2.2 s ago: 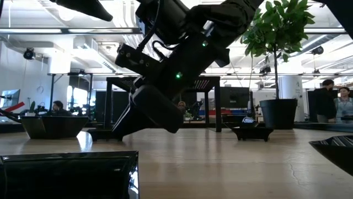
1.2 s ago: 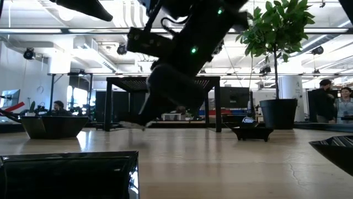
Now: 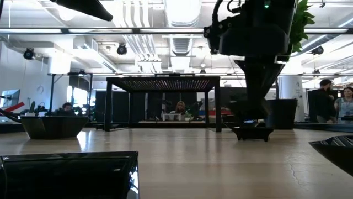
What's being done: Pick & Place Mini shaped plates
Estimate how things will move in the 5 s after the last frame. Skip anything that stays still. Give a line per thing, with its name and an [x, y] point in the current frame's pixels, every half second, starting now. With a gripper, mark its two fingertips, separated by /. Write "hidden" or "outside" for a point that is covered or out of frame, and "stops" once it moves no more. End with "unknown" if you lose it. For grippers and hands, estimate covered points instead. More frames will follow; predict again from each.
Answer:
small black square plate: [249, 109] [249, 114] [250, 118] [252, 120] [255, 131] stops
robot's left gripper: [110, 16]/[110, 16] [111, 16]/[110, 16] [111, 16]/[110, 16] [111, 16]/[110, 16] [111, 16]/[110, 16] [111, 16]/[110, 16] [111, 16]/[110, 16] [87, 23]/[82, 21] [75, 36]/[70, 33] [55, 42]/[47, 39] outside
robot's right gripper: [253, 108]/[253, 108] [257, 118]/[257, 118] [257, 119]/[257, 119] [260, 120]/[260, 120] [258, 118]/[259, 115] [245, 74]/[247, 74] [245, 50]/[247, 51] [249, 47]/[249, 48] [256, 35]/[255, 37] [267, 29]/[265, 31] [272, 26]/[270, 28]

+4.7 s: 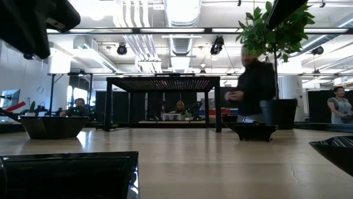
black teardrop dish: hidden hidden hidden hidden hidden hidden hidden hidden [12, 106] [77, 94] [141, 74]
robot's left gripper: [46, 49]/[35, 46] outside outside outside outside outside outside outside [30, 79]/[30, 79] [87, 73]/[87, 73] [132, 61]/[132, 61]
robot's right gripper: [271, 26]/[269, 28] [272, 25]/[270, 28] [271, 25]/[270, 28] [271, 25]/[269, 27] [271, 25]/[269, 28] [271, 25]/[269, 28] [271, 25]/[269, 28] [271, 25]/[270, 28] [271, 25]/[270, 28] [271, 25]/[269, 27] [241, 23]/[241, 23]

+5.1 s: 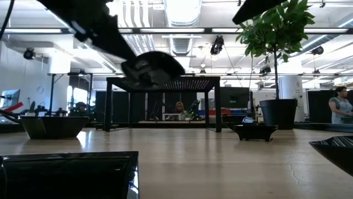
black teardrop dish: [153, 70] [172, 51] [178, 46] [184, 41] [198, 45] [212, 48] [226, 52] [255, 77] [254, 91] [246, 102] [242, 114]
robot's left gripper: [137, 57]/[137, 57] [153, 41]/[153, 41] [160, 37]/[160, 37] [163, 33]/[163, 33] [163, 33]/[163, 33] [162, 32]/[165, 33] stops
robot's right gripper: [235, 24]/[235, 23] [214, 39]/[216, 37] [205, 38]/[208, 36] [203, 41]/[205, 41] [204, 41]/[204, 41] [205, 43]/[205, 43] [238, 47]/[238, 47] [269, 73]/[269, 73] [267, 88]/[267, 88] [256, 98]/[256, 98] [253, 112]/[253, 112]

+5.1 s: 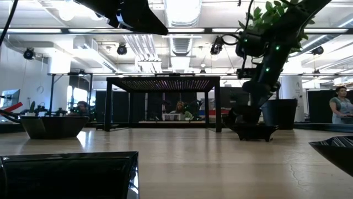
black teardrop dish: [242, 116] [239, 111] [239, 115] [239, 118] [238, 120] [236, 121] stops
black teardrop dish: [241, 127] [241, 127] [239, 127] [237, 127] [236, 127] stops
robot's right gripper: [252, 113]/[252, 113] [248, 108]/[248, 108] [247, 116]/[247, 116] [247, 116]/[248, 116] [245, 117]/[247, 117] [246, 117]/[246, 117] [247, 117]/[248, 118] [248, 110]/[251, 112] [244, 112]/[247, 113] [245, 117]/[247, 118] [247, 110]/[249, 111]

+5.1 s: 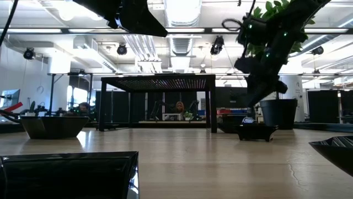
robot's left gripper: [160, 32]/[164, 33] [155, 29]/[160, 30] [151, 22]/[155, 23] [151, 22]/[155, 23] [151, 21]/[155, 23] [149, 19]/[153, 20] [148, 21]/[152, 21] [148, 20]/[152, 21] [141, 19]/[145, 20] [131, 28]/[134, 27] [98, 61]/[100, 59]
robot's right gripper: [246, 107]/[248, 108] [223, 78]/[224, 79] [213, 87]/[214, 88] [215, 87]/[216, 87] [214, 74]/[216, 75] [215, 67]/[216, 68] [218, 71]/[219, 72] [222, 75]/[223, 76] [237, 89]/[238, 90] [241, 97]/[242, 97] [241, 96]/[242, 97]

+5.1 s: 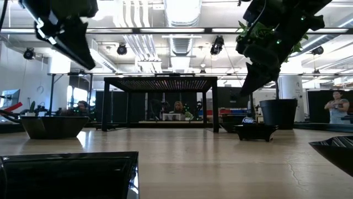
robot's left gripper: [90, 65]/[93, 64] [68, 72]/[73, 72] [55, 92]/[60, 94] [61, 112]/[65, 114] [61, 119]/[65, 121] [67, 116]/[71, 118] [57, 121]/[60, 124] [56, 124]/[56, 124] [65, 117]/[65, 117] [77, 100]/[77, 100] [101, 54]/[101, 54]
robot's right gripper: [241, 96]/[242, 96] [241, 96]/[241, 96] [241, 96]/[242, 96] [241, 96]/[241, 96] [240, 96]/[241, 96] [240, 96]/[241, 96] [238, 94]/[239, 95] [236, 93]/[237, 93] [236, 92]/[237, 93] [232, 90]/[233, 90] [232, 77]/[232, 80]

